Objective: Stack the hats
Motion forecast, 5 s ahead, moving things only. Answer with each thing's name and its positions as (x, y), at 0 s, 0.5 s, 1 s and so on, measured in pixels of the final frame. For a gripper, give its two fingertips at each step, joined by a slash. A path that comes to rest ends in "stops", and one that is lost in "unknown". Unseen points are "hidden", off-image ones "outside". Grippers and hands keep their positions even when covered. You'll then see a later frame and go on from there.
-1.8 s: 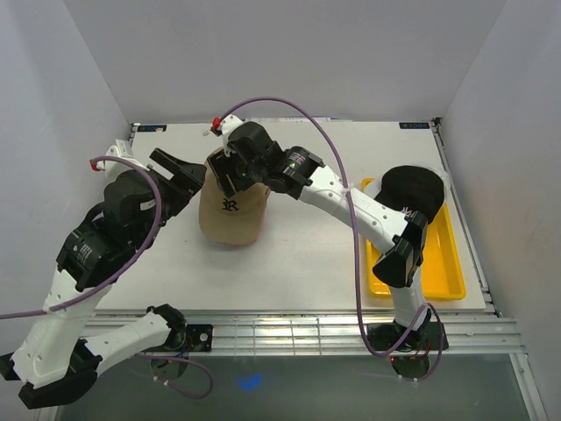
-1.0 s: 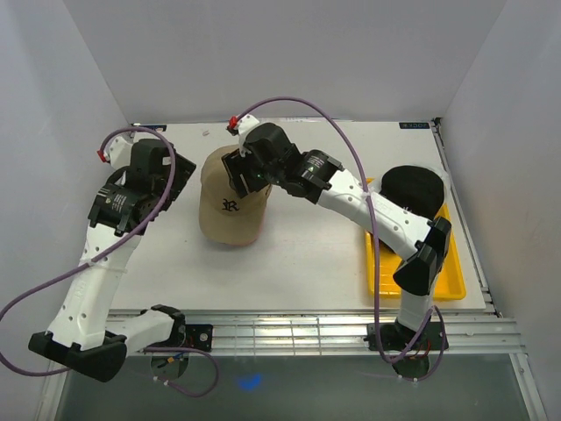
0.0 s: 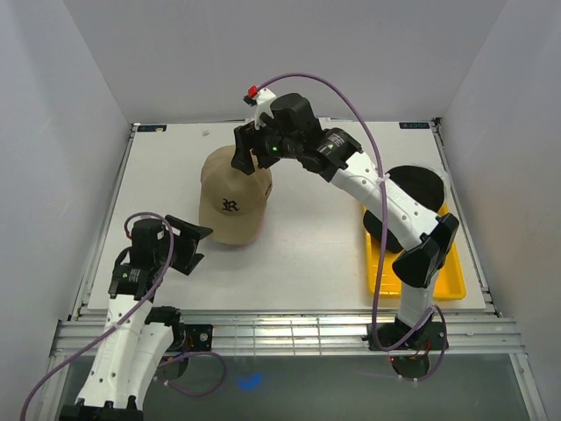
robot's left gripper: (202, 253)/(210, 230) (208, 253)/(213, 229) (211, 246)/(213, 225) (212, 240)/(214, 225) stops
robot's right gripper: (233, 163)/(252, 152) (230, 168)/(249, 157) (229, 169)/(247, 159) (229, 170)/(246, 160) (232, 168)/(248, 159) (232, 169)/(249, 158) (250, 140)/(271, 135) (239, 146)/(255, 143) (238, 150)/(251, 148) (240, 150)/(252, 150) (245, 159)/(253, 158)

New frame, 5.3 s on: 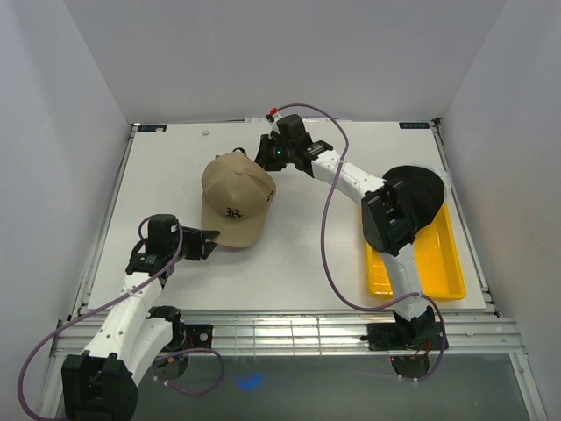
robot's left gripper: (216, 242)/(216, 234) (216, 242)/(216, 234) (211, 268)/(213, 248) (206, 266)/(211, 243) (200, 247)/(206, 223) (183, 206)/(190, 183) (191, 204)/(198, 184) (201, 227)/(208, 208) (205, 234)/(212, 215) (200, 226)/(209, 205) (194, 191)/(208, 170)
robot's right gripper: (253, 169)/(254, 169) (253, 172)/(254, 172) (255, 176)/(256, 176) (254, 177)/(266, 177) (255, 163)/(272, 164) (264, 157)/(283, 159) (236, 150)/(257, 147) (224, 168)/(243, 164) (222, 169)/(244, 163) (227, 157)/(252, 149) (309, 156)/(339, 153)

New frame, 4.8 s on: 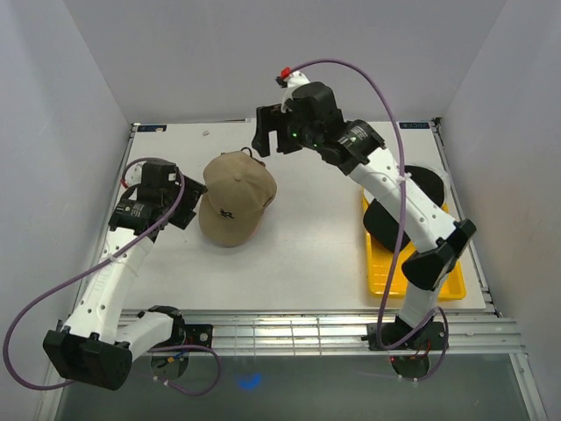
black cap: (403, 206) (403, 206) (403, 206) (402, 207) (405, 205) (407, 187) (361, 162) (294, 157) (267, 157) (257, 160) (248, 166)
robot's left gripper: (194, 212)/(205, 189) (204, 177)/(221, 159) (215, 182)/(232, 167) (214, 188)/(232, 176) (214, 190)/(232, 177) (216, 193)/(235, 180) (220, 191)/(238, 180) (220, 196)/(238, 186) (224, 197)/(241, 190) (227, 201)/(243, 192) (223, 211)/(233, 200)
robot's right gripper: (255, 143)/(283, 136) (386, 183)/(415, 193) (420, 188)/(441, 205) (422, 182)/(437, 197) (425, 189)/(427, 191) (432, 165)/(434, 168) (377, 136)/(380, 138) (299, 131)/(302, 134) (274, 130)/(277, 133) (261, 131)/(264, 134) (256, 138)/(258, 142)

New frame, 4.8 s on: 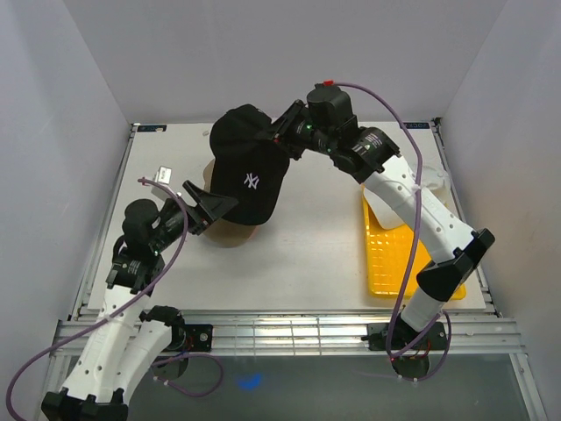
black cap: (249, 164) (245, 170) (243, 168) (240, 166) (242, 165) (240, 172) (241, 171) (239, 175) (236, 182) (234, 185) (234, 186)
robot's left gripper: (224, 210)/(236, 199) (222, 216)/(229, 204) (217, 211)/(219, 205) (214, 201)/(215, 198) (218, 196)/(218, 194) (216, 195)/(215, 194) (218, 196)/(217, 195) (213, 194)/(212, 193) (210, 211)/(209, 210) (207, 217)/(206, 216) (207, 219)/(207, 218)
robot's right gripper: (256, 137)/(258, 140) (250, 143)/(253, 146) (249, 144)/(252, 147) (246, 148)/(250, 150) (255, 146)/(259, 148) (242, 137)/(255, 138) (241, 137)/(257, 137) (258, 136)/(275, 135) (262, 181)/(278, 178) (260, 201)/(276, 197) (259, 216)/(274, 212)

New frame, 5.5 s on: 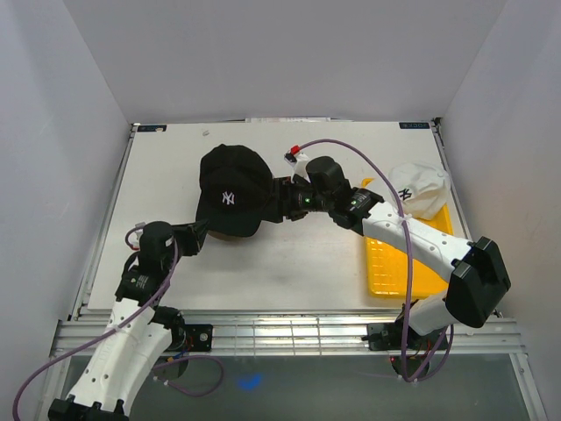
robot's left gripper: (206, 223)/(206, 222) (205, 226)/(205, 225) (204, 225)/(204, 223) (204, 224)/(205, 222) (205, 225)/(205, 224) (205, 227)/(205, 226) (205, 228)/(205, 227) (202, 230)/(203, 226) (188, 267)/(192, 256) (186, 259)/(191, 245) (184, 251)/(189, 237)
robot's right gripper: (258, 215)/(272, 212) (259, 213)/(273, 210) (260, 143)/(277, 143) (248, 152)/(263, 153) (249, 157)/(258, 157) (251, 157)/(256, 158) (252, 157)/(257, 157) (252, 158)/(262, 159) (253, 159)/(264, 160) (255, 161)/(270, 162) (262, 154)/(279, 157)

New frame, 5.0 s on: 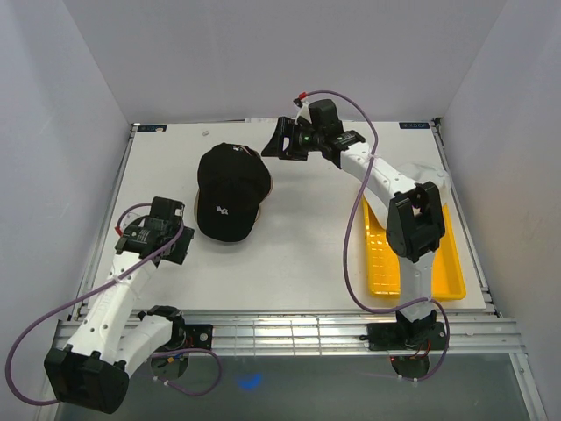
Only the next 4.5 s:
white cap: (408, 195) (408, 195) (408, 195) (408, 195) (408, 195) (408, 195) (407, 195) (408, 191) (405, 154) (360, 145)
robot's left gripper: (184, 251)/(189, 237) (185, 232)/(192, 218) (194, 199)/(204, 184) (257, 180)/(271, 170) (275, 199)/(290, 190) (269, 201)/(284, 194) (267, 203)/(283, 197) (267, 203)/(283, 196) (267, 202)/(284, 195) (259, 200)/(278, 192)
robot's right gripper: (262, 154)/(279, 157) (260, 149)/(276, 153) (302, 150)/(321, 155) (406, 173)/(425, 189) (434, 161)/(450, 179) (433, 168)/(447, 186) (426, 178)/(438, 193) (434, 180)/(434, 180) (437, 135)/(437, 135) (377, 122)/(377, 122)

